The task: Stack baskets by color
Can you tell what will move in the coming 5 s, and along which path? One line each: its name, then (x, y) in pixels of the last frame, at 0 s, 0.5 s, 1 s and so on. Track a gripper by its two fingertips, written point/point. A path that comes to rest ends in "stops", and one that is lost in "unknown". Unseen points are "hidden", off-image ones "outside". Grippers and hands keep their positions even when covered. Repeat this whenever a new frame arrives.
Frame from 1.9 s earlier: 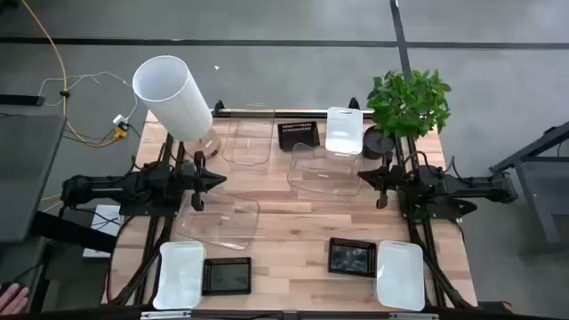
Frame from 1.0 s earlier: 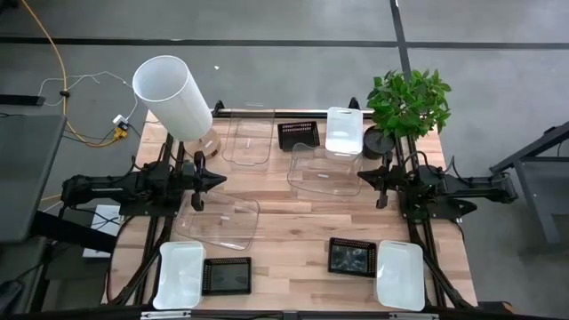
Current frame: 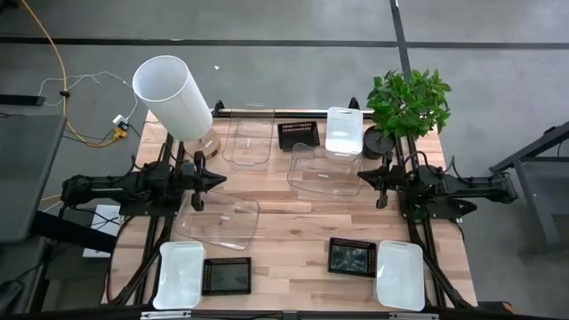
robot's left gripper: (226, 179)/(226, 179) (226, 179)/(226, 179) (225, 177)/(225, 177) (224, 166)/(224, 166) (233, 174)/(233, 174) (228, 192)/(228, 192) (230, 199)/(230, 199) (233, 218)/(233, 218) (237, 215)/(237, 215) (233, 202)/(233, 204) (231, 191)/(228, 204)
robot's right gripper: (357, 174)/(357, 174) (357, 174)/(357, 174) (357, 174)/(357, 174) (357, 174)/(357, 174) (357, 174)/(357, 174) (386, 145)/(386, 145) (356, 155)/(356, 155) (331, 158)/(331, 158) (329, 169)/(329, 169) (344, 192)/(345, 189) (345, 190)/(347, 184)

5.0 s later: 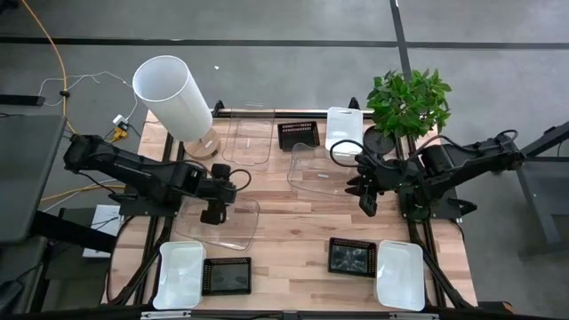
clear plastic basket: (217, 220) (217, 220) (218, 220) (232, 197) (254, 155) (252, 124) (252, 122) (254, 125) (262, 135) (262, 143) (261, 148)
clear plastic basket: (249, 136) (249, 136) (249, 136) (249, 136) (249, 136) (249, 136) (249, 136) (250, 137) (258, 143) (260, 149) (259, 152)
robot's left gripper: (231, 191)/(228, 204) (231, 191)/(228, 204) (230, 197)/(230, 198) (238, 173)/(238, 173) (243, 127)/(243, 127) (226, 109)/(226, 109) (228, 119)/(228, 119) (228, 119)/(228, 119) (238, 127)/(238, 127) (238, 135)/(238, 135) (229, 139)/(229, 139)

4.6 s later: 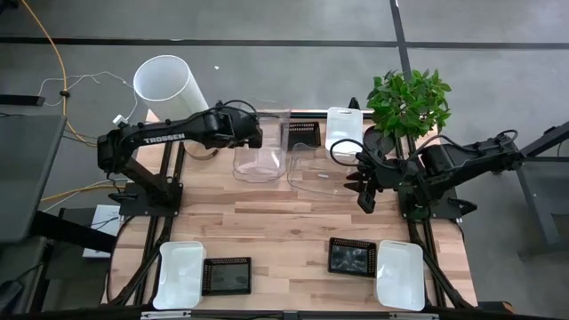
clear plastic basket: (261, 145) (261, 148) (261, 152) (259, 155) stops
robot's left gripper: (238, 136)/(238, 136) (229, 140)/(229, 140) (234, 144)/(234, 144) (236, 147)/(236, 147) (233, 145)/(238, 146) (243, 138)/(252, 144) (244, 166)/(246, 179) (245, 200)/(245, 213) (236, 170)/(237, 178) (236, 174)/(236, 174) (238, 176)/(238, 176)
robot's right gripper: (344, 185)/(346, 179) (344, 185)/(346, 179) (344, 185)/(346, 179) (344, 185)/(346, 179) (344, 185)/(346, 179) (341, 185)/(343, 179) (335, 184)/(337, 178) (329, 188)/(331, 180) (323, 199)/(327, 184) (329, 205)/(332, 191) (326, 198)/(328, 190)

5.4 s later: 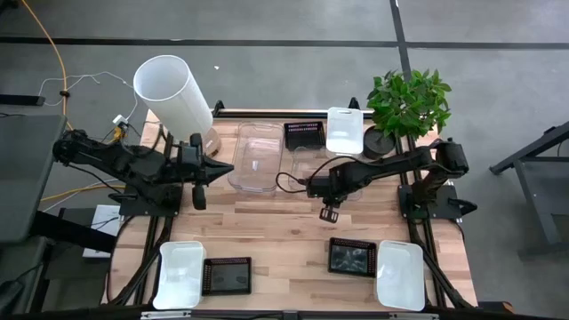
clear plastic basket: (257, 157) (257, 157) (257, 157) (257, 158) (257, 160) (256, 164) (256, 168) (255, 172) stops
clear plastic basket: (256, 159) (256, 159) (256, 159) (256, 159) (256, 162) (256, 166) (255, 171) (255, 174) stops
clear plastic basket: (326, 172) (289, 163) (251, 147) (255, 145) (256, 146) (255, 154) (255, 161) (253, 167) (253, 170) stops
robot's left gripper: (234, 167)/(234, 167) (219, 151)/(219, 151) (197, 147)/(197, 147) (199, 139)/(199, 139) (199, 138)/(199, 138) (199, 139)/(199, 139) (199, 139)/(199, 139) (199, 139)/(199, 139) (199, 139)/(199, 139) (199, 139)/(199, 139) (206, 146)/(206, 146)
robot's right gripper: (328, 202)/(328, 202) (312, 187)/(312, 187) (280, 158)/(280, 158) (283, 145)/(283, 145) (288, 148)/(288, 148) (291, 160)/(291, 160) (284, 164)/(284, 164) (284, 172)/(284, 172) (283, 172)/(280, 170) (286, 169)/(278, 159) (304, 195)/(303, 195)

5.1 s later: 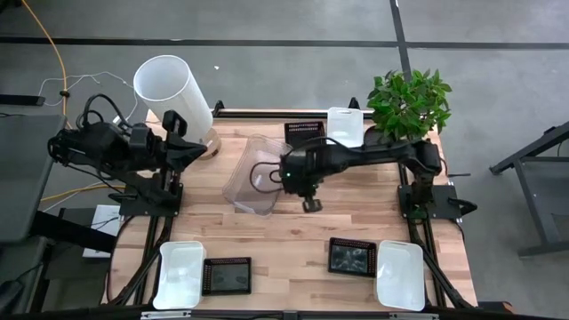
robot's left gripper: (207, 148)/(207, 148) (214, 171)/(214, 171) (215, 176)/(215, 176) (235, 194)/(235, 194) (244, 188)/(244, 188) (245, 188)/(245, 188) (244, 186)/(244, 186) stops
robot's right gripper: (298, 192)/(298, 192) (287, 172)/(287, 172) (293, 153)/(293, 153) (293, 165)/(293, 165) (290, 185)/(290, 185) (289, 181)/(289, 181) (303, 168)/(305, 159) (305, 157)/(306, 145) (307, 157)/(308, 149) (307, 147)/(307, 147) (303, 136)/(303, 136)

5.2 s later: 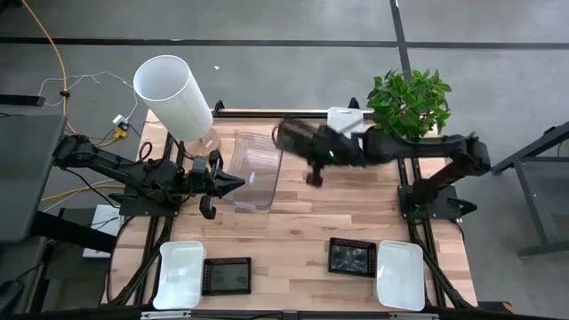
black mesh basket: (298, 137) (320, 184) (343, 231) (351, 250) stops
robot's left gripper: (245, 182)/(245, 182) (245, 178)/(245, 178) (245, 177)/(245, 177) (245, 177)/(245, 177) (245, 177)/(245, 177) (245, 177)/(245, 177) (245, 178)/(245, 178) (245, 178)/(245, 178) (245, 179)/(245, 179) (246, 179)/(246, 179) (245, 193)/(245, 200)
robot's right gripper: (299, 157)/(299, 157) (338, 239)/(338, 239) (357, 269)/(357, 269) (353, 268)/(353, 268) (349, 273)/(351, 264) (350, 258)/(353, 242) (348, 237)/(353, 223) (308, 222)/(312, 212) (296, 195)/(300, 183) (294, 187)/(297, 174) (293, 187)/(297, 174)

